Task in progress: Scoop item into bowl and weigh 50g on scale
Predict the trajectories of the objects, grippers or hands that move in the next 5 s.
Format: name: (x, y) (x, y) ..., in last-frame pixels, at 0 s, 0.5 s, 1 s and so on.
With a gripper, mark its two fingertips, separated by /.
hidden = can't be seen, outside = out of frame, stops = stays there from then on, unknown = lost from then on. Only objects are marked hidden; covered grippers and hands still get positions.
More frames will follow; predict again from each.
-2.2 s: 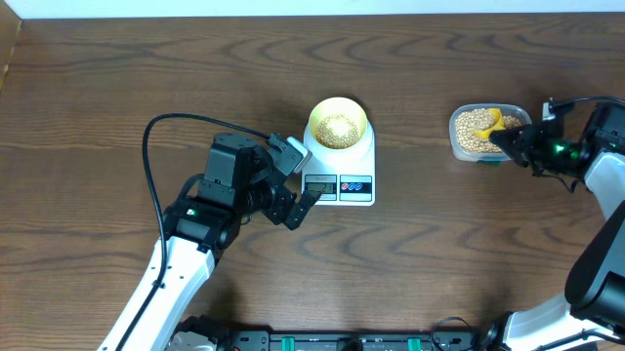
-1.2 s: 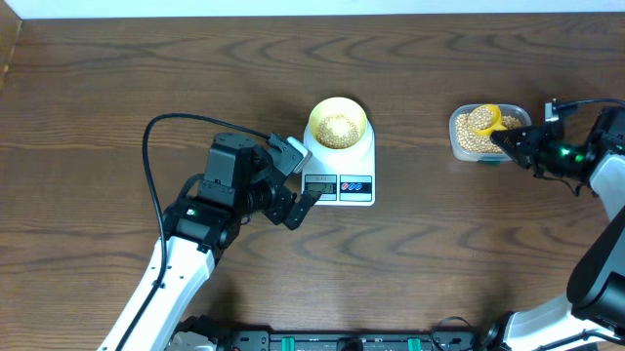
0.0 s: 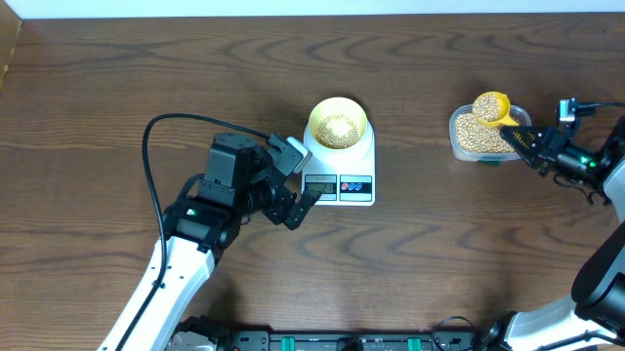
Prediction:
yellow measuring scoop: (494, 110) (478, 108) (448, 106) (416, 104) (408, 98) (393, 93) (372, 92) (361, 94) stops
robot's right gripper: (503, 130)/(503, 130) (494, 129)/(494, 129) (454, 125)/(454, 125) (428, 120)/(428, 120) (421, 116)/(421, 116) (405, 113)/(405, 113) (384, 110)/(384, 110) (370, 114)/(370, 114) stops

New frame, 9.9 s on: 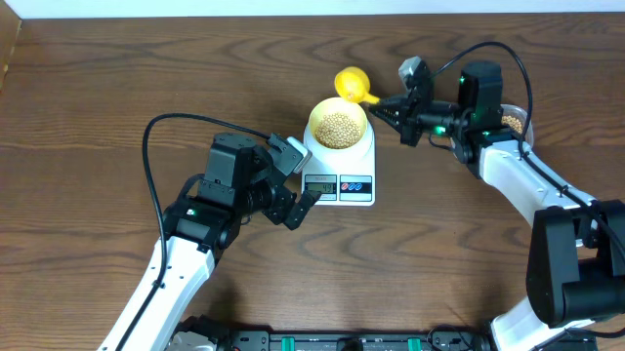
yellow measuring scoop: (355, 87) (394, 68) (431, 65) (466, 90) (499, 117) (495, 126) (487, 128) (486, 126) (487, 126) (490, 125) (488, 117)
robot's right gripper: (371, 107)/(371, 107) (405, 83)/(405, 83) (439, 76)/(439, 76) (465, 110)/(465, 110) (496, 132)/(496, 132) (489, 140)/(489, 140) (476, 136)/(476, 136) (469, 138)/(469, 138) (464, 149)/(464, 149) (477, 143)/(477, 143) (473, 136)/(473, 136)

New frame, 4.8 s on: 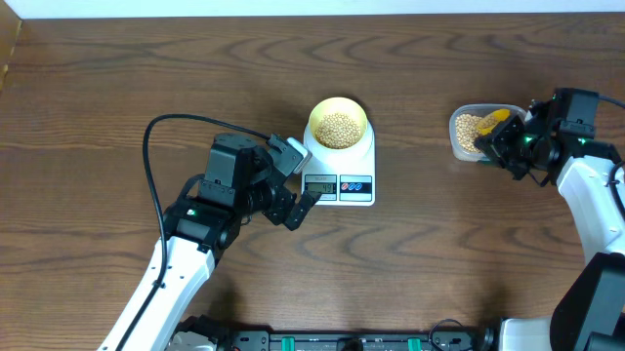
yellow measuring scoop: (493, 123) (479, 108) (462, 98) (444, 87) (420, 84) (393, 85) (368, 88) (353, 92) (348, 93) stops
robot's right gripper: (477, 141)/(477, 141) (466, 130)/(466, 130) (456, 127)/(456, 127) (436, 115)/(436, 115) (409, 113)/(409, 113) (382, 116)/(382, 116) (366, 122)/(366, 122) (355, 128)/(355, 128) (357, 127)/(357, 127) stops

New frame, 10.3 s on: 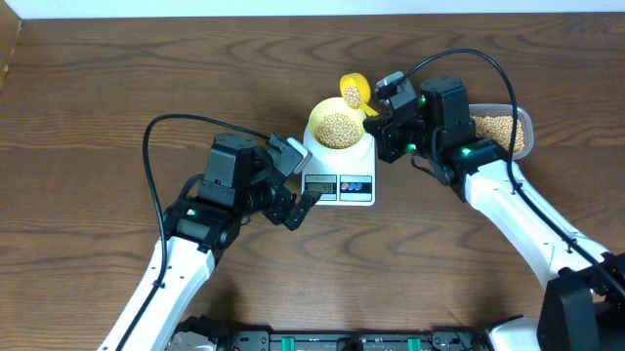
yellow measuring scoop: (356, 94) (360, 94) (363, 94) (380, 90) (432, 102) (484, 114) (509, 121) (522, 134) (531, 139) (533, 140) (522, 137)
robot's right gripper: (366, 124)/(366, 124) (360, 128)/(360, 128) (360, 128)/(360, 128) (384, 119)/(384, 119) (429, 131)/(429, 131) (486, 144)/(486, 144) (500, 149)/(500, 149) (513, 159)/(513, 159) (522, 171)/(522, 171) (521, 168)/(521, 168) (512, 168)/(512, 168)

